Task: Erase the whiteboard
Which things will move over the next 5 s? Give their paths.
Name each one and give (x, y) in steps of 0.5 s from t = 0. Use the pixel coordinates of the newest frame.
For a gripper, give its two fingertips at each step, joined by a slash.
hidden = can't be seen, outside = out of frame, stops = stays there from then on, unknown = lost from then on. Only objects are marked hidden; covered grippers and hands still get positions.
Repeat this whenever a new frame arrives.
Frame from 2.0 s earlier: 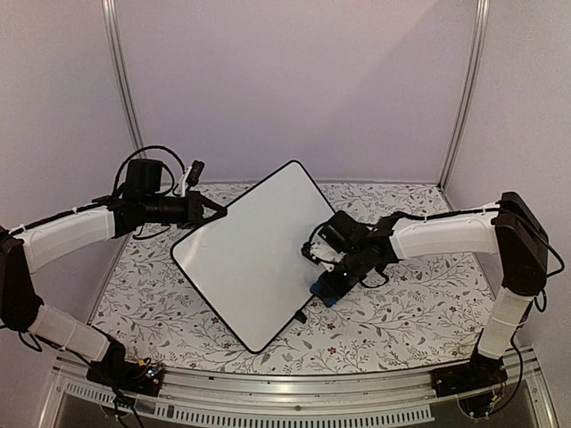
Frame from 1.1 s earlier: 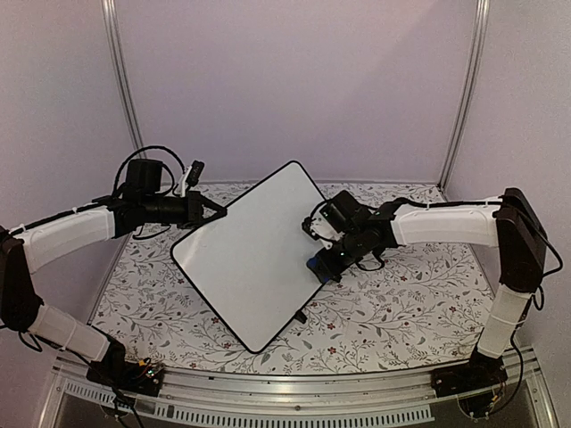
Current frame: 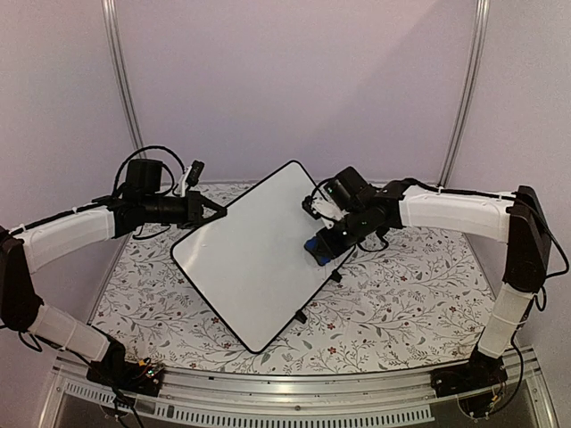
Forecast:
black-framed whiteboard: (266, 253) (259, 251) (243, 246) (235, 242) (229, 243) (224, 249) stops
blue eraser: (318, 251) (318, 236) (319, 236) (319, 239) (318, 240) (297, 236) (285, 244) (284, 254) (289, 266) (293, 277) (290, 274)
robot's left gripper: (224, 212)/(224, 212) (216, 210)/(216, 210) (207, 205)/(207, 205) (204, 198)/(204, 198) (198, 200)/(198, 200) (194, 204)/(194, 204) (191, 210)/(191, 210) stops
robot's right gripper: (317, 251)/(321, 249) (318, 236)/(322, 233) (318, 237)/(322, 234) (318, 242)/(322, 239) (317, 240)/(321, 238) (297, 235)/(301, 232) (284, 246)/(288, 243) (282, 257)/(286, 253) (288, 269)/(291, 266) (293, 280)/(296, 277) (294, 286)/(297, 282)

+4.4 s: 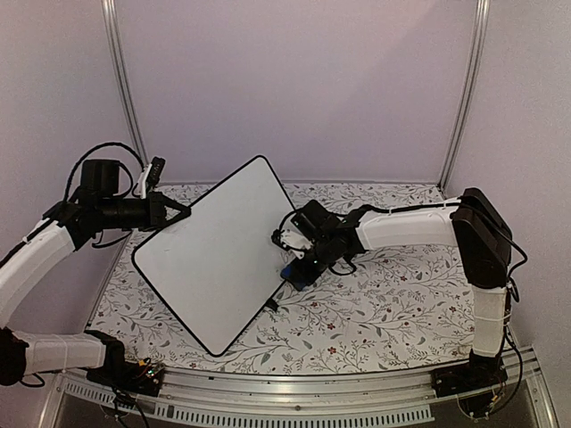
blue eraser: (294, 277) (291, 275) (288, 273) (285, 269) (285, 256) (286, 253) (292, 268) (292, 268) (288, 256) (287, 251) (287, 251)
robot's right gripper: (292, 279)/(295, 276) (294, 285)/(297, 282) (291, 282)/(294, 279) (284, 267)/(287, 263) (286, 252)/(289, 249) (284, 250)/(288, 247) (290, 268)/(294, 265) (294, 274)/(297, 271) (286, 256)/(289, 253) (286, 244)/(289, 241) (290, 259)/(293, 256)

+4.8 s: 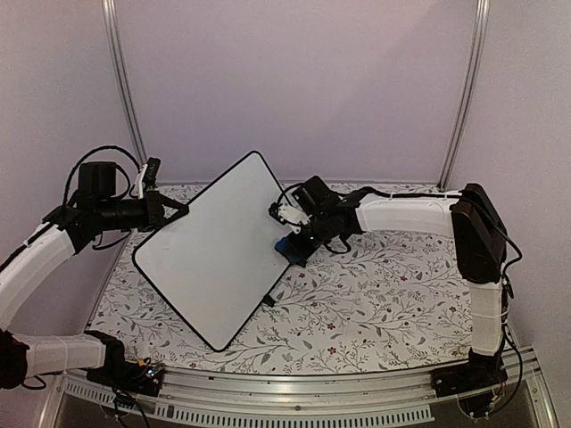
black-framed whiteboard: (220, 248) (217, 252) (214, 257) stops
blue eraser: (288, 251) (284, 252) (280, 254) (276, 251) (282, 261) (289, 272) (288, 271) (287, 268) (290, 274) (291, 275) (289, 259)
robot's left gripper: (188, 210)/(188, 210) (186, 210)/(187, 210) (182, 215)/(182, 215) (178, 219)/(178, 219) stops
robot's right gripper: (287, 251)/(290, 248) (292, 265)/(295, 262) (289, 268)/(292, 265) (275, 249)/(278, 246) (287, 268)/(290, 265) (290, 276)/(293, 273) (281, 258)/(285, 255) (281, 260)/(284, 257) (290, 278)/(293, 275) (292, 279)/(295, 276) (288, 261)/(292, 258)

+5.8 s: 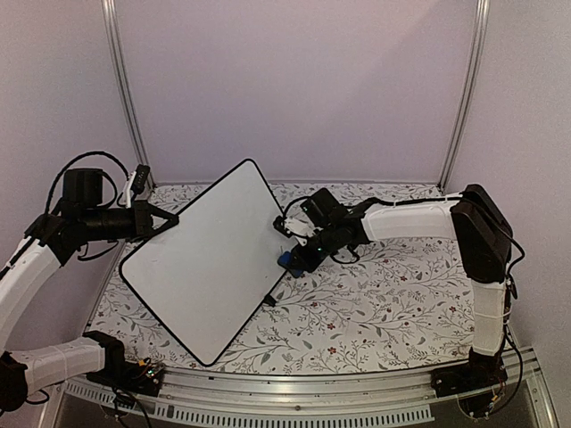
blue eraser: (291, 264) (294, 269) (290, 246) (291, 245) (297, 261) (299, 273) (293, 276) (290, 264) (289, 243) (292, 256) (298, 265)
robot's right gripper: (290, 264)/(293, 261) (294, 271)/(297, 269) (289, 244)/(293, 242) (290, 248)/(293, 245) (295, 262)/(298, 260) (297, 274)/(300, 272) (291, 277)/(294, 274) (288, 264)/(291, 261) (287, 243)/(290, 240) (291, 259)/(294, 256) (299, 267)/(302, 264)

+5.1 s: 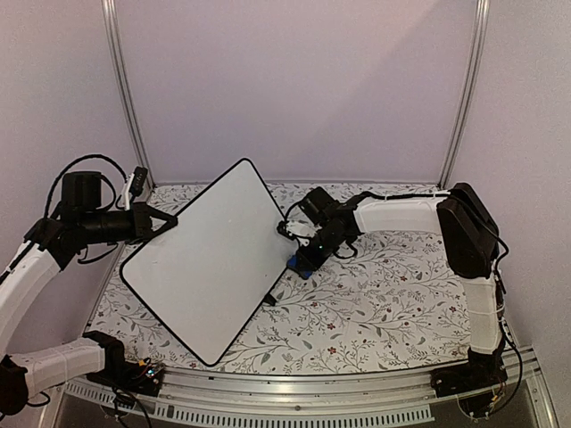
black-framed whiteboard: (212, 259) (208, 263) (205, 266) (205, 266) (205, 265) (206, 264) (211, 261) (220, 253) (229, 243) (240, 233) (244, 233)
blue eraser: (300, 267) (296, 263) (287, 259) (297, 266) (298, 265) (294, 253) (300, 237) (323, 237) (344, 259) (352, 271) (351, 278)
robot's left gripper: (176, 221)/(176, 221) (172, 224)/(172, 223) (170, 226)/(170, 226) (170, 226)/(170, 226) (170, 226)/(171, 226) (171, 225)/(171, 225) (177, 221)/(177, 221) (186, 209)/(186, 209) (197, 200)/(197, 199) (208, 190)/(209, 190) (210, 188)/(213, 185)
robot's right gripper: (300, 266)/(303, 263) (301, 261)/(304, 258) (287, 260)/(290, 256) (298, 268)/(301, 265) (298, 269)/(300, 266) (291, 256)/(294, 253) (297, 220)/(301, 217) (324, 240)/(328, 237) (344, 260)/(349, 258) (354, 268)/(358, 266) (350, 277)/(356, 274)

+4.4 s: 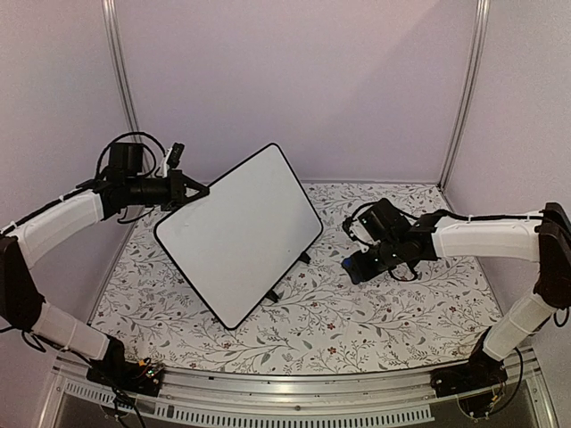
black-framed whiteboard: (240, 234) (244, 233) (243, 234) (241, 236) (242, 236) (242, 236) (242, 236) (241, 234) (259, 217) (300, 190) (304, 189)
robot's left gripper: (208, 191)/(208, 191) (211, 188)/(213, 186) (208, 186)/(214, 181) (194, 166)/(203, 158) (187, 166)/(200, 157) (157, 177)/(178, 167) (142, 190)/(165, 180) (140, 195)/(164, 185) (134, 196)/(159, 186) (132, 197)/(157, 186) (133, 206)/(158, 197)
robot's right gripper: (353, 268)/(357, 266) (352, 277)/(357, 274) (343, 278)/(359, 272) (336, 276)/(359, 266) (324, 260)/(351, 249) (316, 253)/(332, 240) (307, 264)/(318, 251) (305, 257)/(307, 255) (315, 249)/(317, 248) (335, 241)/(339, 241) (340, 242)/(372, 244)

